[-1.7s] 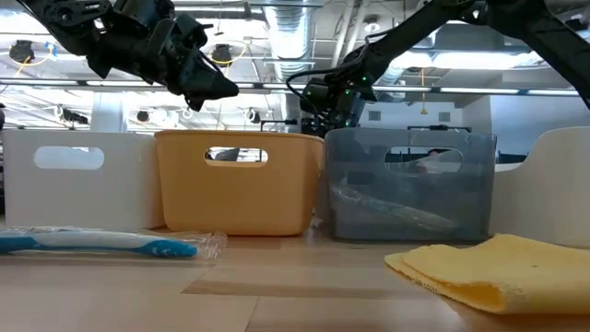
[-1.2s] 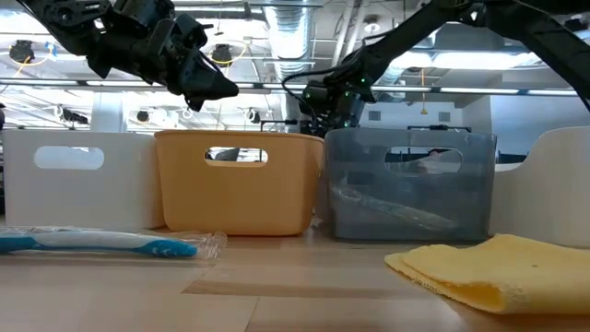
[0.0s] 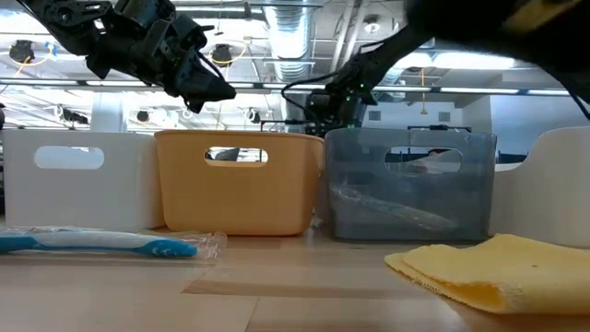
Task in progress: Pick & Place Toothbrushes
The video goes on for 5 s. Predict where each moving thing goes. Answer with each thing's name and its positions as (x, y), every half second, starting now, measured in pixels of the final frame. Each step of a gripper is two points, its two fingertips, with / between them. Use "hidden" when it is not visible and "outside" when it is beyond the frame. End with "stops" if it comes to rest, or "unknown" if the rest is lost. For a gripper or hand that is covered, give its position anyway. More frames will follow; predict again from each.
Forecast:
green toothbrush in clear wrapper: hidden hidden hidden hidden (287, 114) (268, 89) (256, 127) (247, 157) hidden hidden hidden
robot's left gripper: (234, 95)/(233, 92) (234, 95)/(233, 93) (233, 94)/(232, 91) (233, 94)/(232, 91) (229, 88)/(227, 84) (219, 56)/(216, 51) (210, 34)/(206, 29) stops
robot's right gripper: (327, 191)/(324, 191) (327, 210)/(325, 211) (330, 212)/(329, 212) (337, 179)/(337, 179) (319, 127)/(319, 127) (274, 106)/(274, 106) (265, 148)/(265, 148) (267, 182)/(267, 182) (269, 179)/(262, 177) (255, 140)/(241, 133) (283, 114)/(272, 114)

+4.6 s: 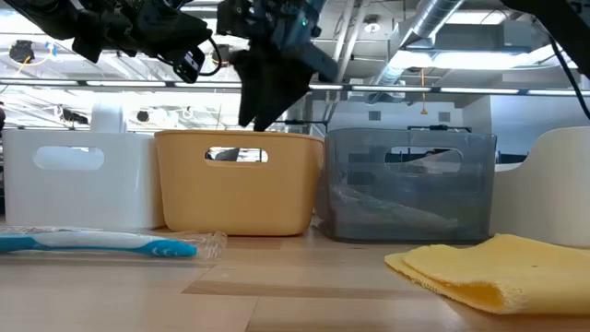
robot's left gripper: (209, 33)/(205, 29) (209, 33)/(206, 28) (207, 23)/(203, 18) outside outside outside outside outside outside stops
robot's right gripper: (258, 131)/(245, 126) (282, 108)/(271, 108) (275, 88)/(263, 90) outside/(193, 11) outside (47, 24)/(71, 50) (11, 58)/(29, 72) (107, 163)/(112, 166) (67, 183)/(92, 187) (48, 221)/(100, 222) (81, 217)/(109, 210)

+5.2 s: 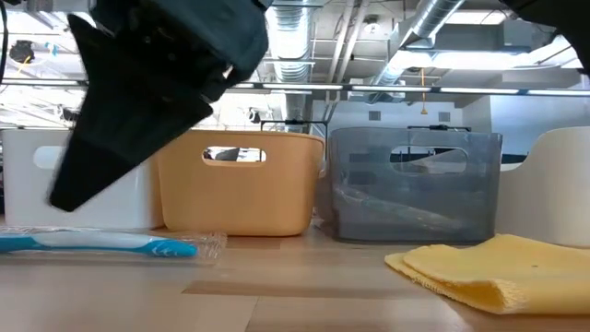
blue toothbrush in clear wrapper: (92, 243) (92, 243) (93, 242) (98, 223) (106, 193) hidden hidden (352, 52) (380, 106) (391, 143) (399, 176)
robot's right gripper: (67, 206)/(81, 191) (90, 234)/(88, 216) (125, 264)/(110, 240) (133, 263)/(123, 249) (154, 255)/(153, 253) outside outside (374, 56)/(375, 57) (402, 115)/(403, 116) (430, 159)/(431, 160) (414, 196)/(418, 198)

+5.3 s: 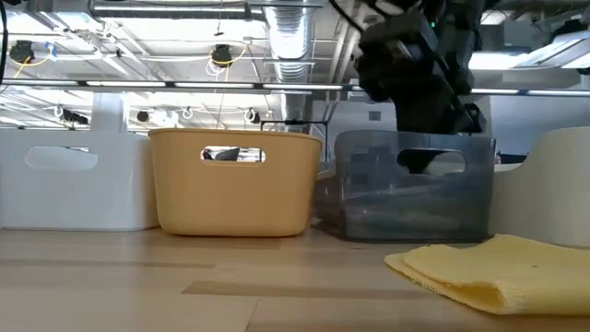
robot's left gripper: outside outside outside outside outside (231, 5)/outside (269, 80)/(270, 78) (301, 124)/(302, 123) (311, 174)/(312, 174) (315, 185)/(317, 184) (312, 186)/(314, 184)
robot's right gripper: (402, 169)/(411, 175) (374, 22)/(378, 45) outside (375, 9)/(374, 9) outside outside (358, 44)/(358, 44) (366, 85)/(366, 85) (368, 90)/(368, 90) (368, 90)/(368, 90) (371, 97)/(371, 97)

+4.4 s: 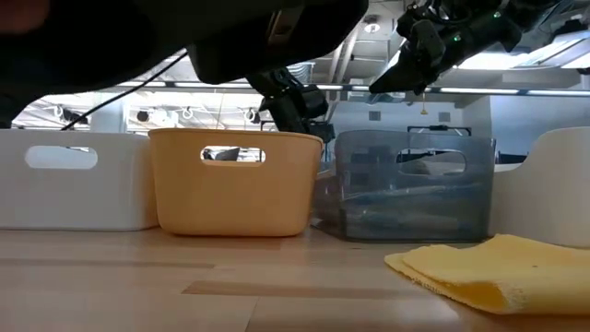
robot's left gripper: (317, 185)/(318, 184) (316, 183)/(319, 181) (317, 132)/(318, 128) (279, 91)/(278, 85) (245, 60)/(242, 52) (244, 56)/(240, 48) (244, 55)/(241, 47) (252, 86)/(252, 84) (284, 124)/(285, 131) (303, 133)/(302, 148) (299, 135)/(299, 147)
robot's right gripper: (368, 90)/(368, 90) (370, 94)/(370, 94) (364, 129)/(365, 129) (338, 174)/(339, 174) (340, 205)/(341, 205) (344, 212)/(344, 212) (355, 207)/(355, 207) (340, 152)/(340, 152) (329, 143)/(329, 143) stops

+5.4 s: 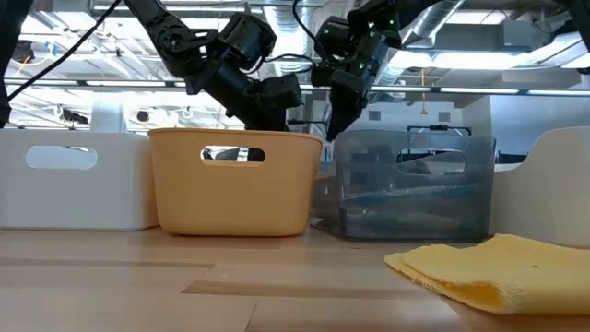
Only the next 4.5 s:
pink toothbrush in clear wrapper: hidden hidden (259, 73) (226, 17) hidden hidden hidden (242, 2) stops
robot's left gripper: (294, 145)/(294, 146) (281, 153)/(282, 153) (258, 81)/(258, 81) (231, 8)/(231, 7) outside outside outside outside outside outside
robot's right gripper: (327, 139)/(327, 140) (308, 67)/(308, 76) outside outside outside outside outside outside outside outside

